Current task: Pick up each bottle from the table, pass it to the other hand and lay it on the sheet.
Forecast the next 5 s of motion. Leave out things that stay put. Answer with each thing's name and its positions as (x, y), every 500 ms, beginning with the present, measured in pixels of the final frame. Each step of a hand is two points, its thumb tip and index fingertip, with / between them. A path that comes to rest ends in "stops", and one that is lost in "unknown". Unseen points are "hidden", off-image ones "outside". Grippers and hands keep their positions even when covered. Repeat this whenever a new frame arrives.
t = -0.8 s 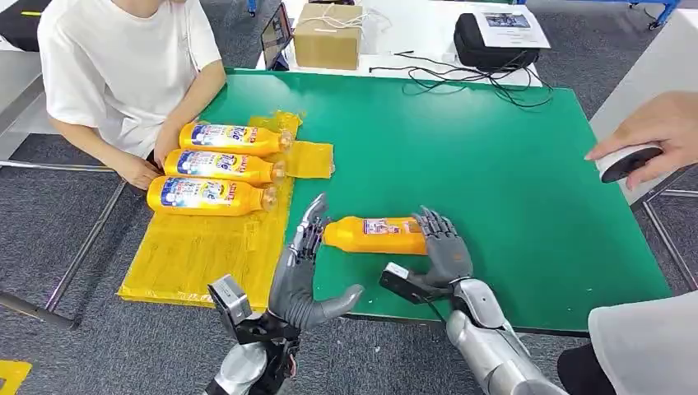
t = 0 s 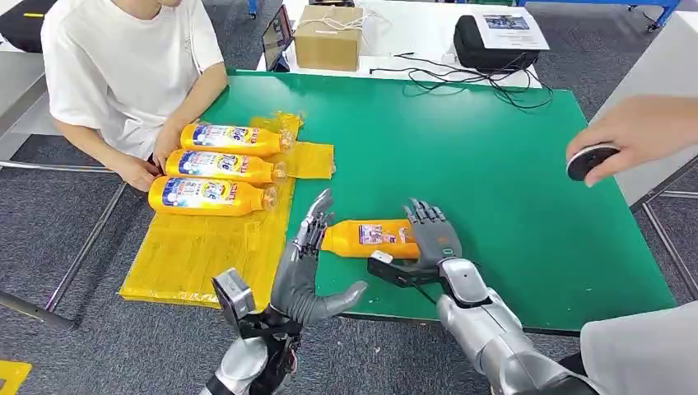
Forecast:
orange detergent bottle: (373, 239) (370, 232) (367, 224) (366, 215) (348, 217) (279, 254) (256, 259) (247, 235) (244, 226) stops
left robot hand: (365, 285)/(328, 190) (362, 284)/(325, 192) (358, 283)/(322, 193) (336, 288)/(305, 211) (312, 294)/(286, 230) (316, 293)/(283, 225) (309, 289)/(274, 224) (293, 269)/(263, 220) (294, 255)/(255, 214) (277, 252)/(248, 210) (236, 250)/(230, 204)
right robot hand: (395, 260)/(406, 207) (393, 261)/(403, 214) (390, 262)/(401, 220) (374, 263)/(397, 227) (344, 271)/(376, 235) (303, 303)/(313, 250) (289, 312)/(293, 250) (286, 307)/(296, 233) (304, 296)/(302, 238) (327, 293)/(318, 237) (375, 292)/(370, 231)
human hand holding a controller: (587, 181)/(568, 155) (623, 168)/(592, 154) (659, 155)/(615, 153) outside outside outside outside outside outside (627, 237)/(575, 253) (561, 232)/(523, 240)

